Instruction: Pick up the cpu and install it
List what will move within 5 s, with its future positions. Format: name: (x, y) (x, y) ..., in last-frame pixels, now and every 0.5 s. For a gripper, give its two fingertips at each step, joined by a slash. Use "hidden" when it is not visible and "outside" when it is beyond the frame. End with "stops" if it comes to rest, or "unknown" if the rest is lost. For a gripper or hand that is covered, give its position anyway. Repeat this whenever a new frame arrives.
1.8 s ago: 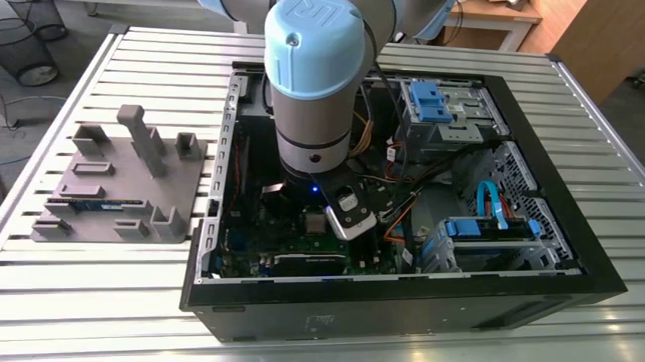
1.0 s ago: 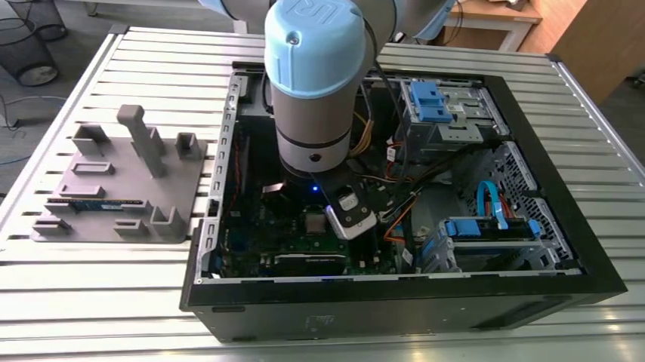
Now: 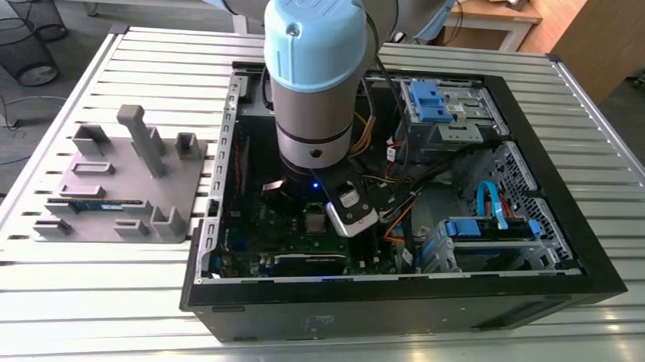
gripper: (329, 223)/(306, 225) (329, 223)/(306, 225) (322, 224)/(312, 225) (318, 224)/(317, 224) stops

